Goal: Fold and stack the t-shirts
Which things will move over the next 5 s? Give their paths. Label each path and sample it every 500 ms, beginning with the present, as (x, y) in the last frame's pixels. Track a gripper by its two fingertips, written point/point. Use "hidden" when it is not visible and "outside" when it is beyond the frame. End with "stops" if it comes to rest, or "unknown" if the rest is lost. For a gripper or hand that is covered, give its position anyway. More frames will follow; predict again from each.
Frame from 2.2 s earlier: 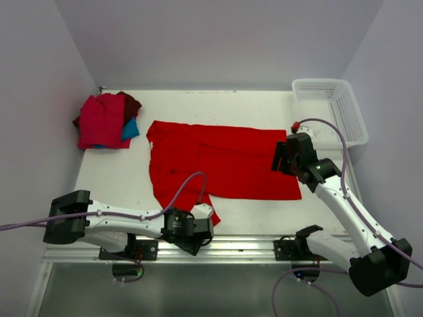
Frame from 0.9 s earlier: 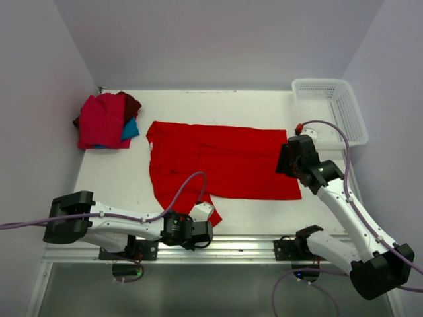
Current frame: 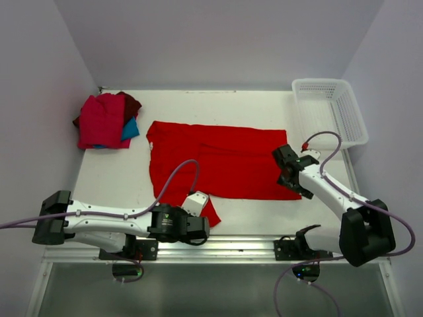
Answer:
red t-shirt: (216, 164) (215, 165) (215, 165) (215, 165) (215, 165) (215, 166) (214, 164) (216, 161) (219, 157) (220, 154) (220, 151)
robot's left gripper: (186, 230)/(186, 230) (181, 230)/(181, 230) (181, 230)/(181, 230) (180, 230)/(180, 230) (179, 230)/(179, 230) (178, 230)/(178, 230) (179, 215)/(179, 215) (173, 180)/(173, 180) (171, 155)/(171, 155) (160, 146)/(160, 146) (154, 132)/(154, 132)
robot's right gripper: (289, 185)/(309, 194) (295, 186)/(308, 200) (294, 188)/(301, 195) (295, 191)/(301, 198) (297, 192)/(303, 200) (297, 193)/(297, 193) (295, 184)/(295, 184) (290, 174)/(290, 174) (295, 165)/(295, 165) (295, 158)/(295, 158) (293, 152)/(293, 152)

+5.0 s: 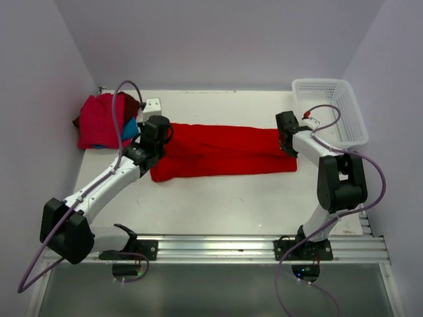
robot's left gripper: (153, 131)/(153, 131) (150, 128)/(150, 128) (141, 120)/(154, 118) (140, 119)/(163, 112) (145, 141)/(166, 135) (165, 153)/(181, 144) (170, 151)/(181, 142) (171, 155)/(180, 146) (170, 158)/(180, 149) (172, 153)/(181, 146) (178, 151)/(179, 150)
robot's right gripper: (293, 152)/(293, 152) (292, 146)/(292, 146) (278, 134)/(290, 142) (245, 122)/(256, 124) (197, 146)/(207, 142) (228, 142)/(244, 138) (240, 146)/(256, 143) (242, 146)/(258, 143) (242, 147)/(259, 144) (243, 147)/(260, 144) (246, 148)/(258, 145)

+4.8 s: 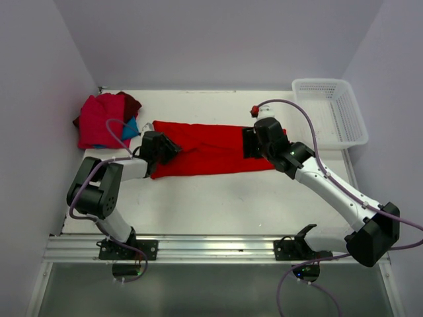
red t-shirt: (219, 149) (219, 149) (219, 149) (219, 149) (219, 149) (219, 148) (222, 146) (227, 147) (230, 149) (232, 150) (233, 150)
robot's left gripper: (175, 153)/(180, 148) (180, 146)/(180, 146) (184, 135)/(193, 128) (184, 133)/(184, 133) (182, 155)/(182, 155) (177, 162)/(177, 162) (181, 151)/(181, 151) (184, 136)/(184, 136) (191, 125)/(191, 125) (196, 122)/(196, 122) (195, 125)/(195, 125)
robot's right gripper: (244, 147)/(259, 145) (247, 148)/(258, 146) (248, 148)/(260, 146) (255, 148)/(255, 148) (272, 156)/(272, 156) (272, 157)/(272, 157) (266, 169)/(266, 169) (253, 186)/(253, 186) (237, 208)/(237, 208) (226, 210)/(226, 210) (272, 182)/(272, 182)

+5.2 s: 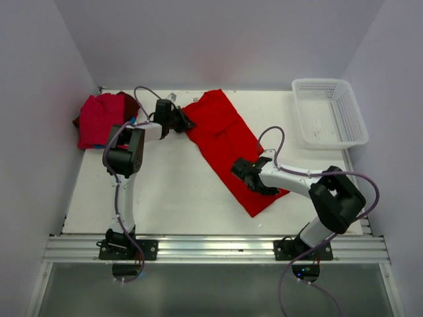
red t-shirt: (233, 151) (233, 151) (222, 155) (212, 164) stops
robot's left gripper: (195, 125)/(195, 125) (195, 125)/(195, 125) (195, 120)/(195, 120) (197, 118)/(197, 118) (176, 95)/(188, 92) (174, 180)/(186, 180) (179, 215)/(187, 215) (186, 232)/(194, 232) (183, 229)/(190, 228) (185, 227)/(192, 226) (188, 228)/(189, 227)
robot's right gripper: (276, 189)/(276, 189) (267, 195)/(267, 195) (235, 207)/(235, 207) (214, 222)/(214, 222) (214, 216)/(224, 212) (228, 210)/(247, 206) (243, 206)/(261, 209) (232, 212)/(248, 215) (233, 213)/(247, 216) (233, 212)/(246, 215) (236, 215)/(246, 218)

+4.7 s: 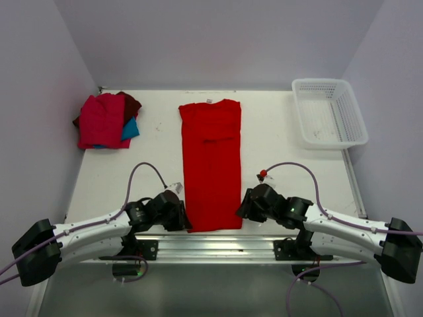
red t-shirt: (211, 165) (211, 165) (211, 165) (211, 162) (211, 154) (212, 148) (212, 144) (211, 139) stops
robot's left gripper: (188, 227)/(191, 227) (189, 227)/(189, 227) (189, 228)/(189, 228) (191, 219)/(191, 219) (190, 202)/(190, 202) (184, 181)/(184, 181) (191, 158)/(191, 158) (177, 134)/(196, 131) (167, 120)/(187, 117) (171, 170)/(190, 171) (175, 171)/(192, 171)
robot's right gripper: (236, 213)/(244, 215) (237, 219)/(247, 222) (236, 226)/(236, 226) (237, 223)/(237, 223) (235, 198)/(235, 198) (237, 174)/(237, 174) (234, 162)/(234, 162) (224, 125)/(242, 127) (237, 128)/(258, 129) (240, 161)/(252, 163) (235, 166)/(245, 168)

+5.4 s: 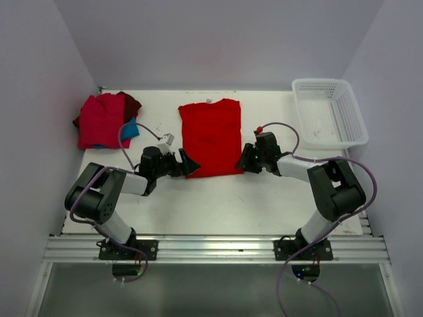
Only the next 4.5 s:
red t-shirt: (211, 139) (210, 143) (211, 155) (209, 153) (208, 147) (208, 141) (208, 141) (208, 141) (208, 141) (211, 142)
robot's left gripper: (186, 167)/(199, 166) (195, 174)/(195, 174) (188, 185)/(188, 185) (185, 169)/(185, 169) (184, 147)/(184, 147) (164, 117)/(181, 110) (166, 126)/(183, 121) (169, 149)/(186, 146) (176, 148)/(191, 145) (184, 138)/(198, 134)
robot's right gripper: (235, 167)/(242, 168) (238, 170)/(238, 170) (244, 178)/(244, 178) (243, 170)/(243, 170) (232, 136)/(232, 136) (228, 124)/(241, 125) (234, 127)/(247, 128) (223, 138)/(223, 138) (206, 145)/(206, 145) (207, 147)/(207, 147)

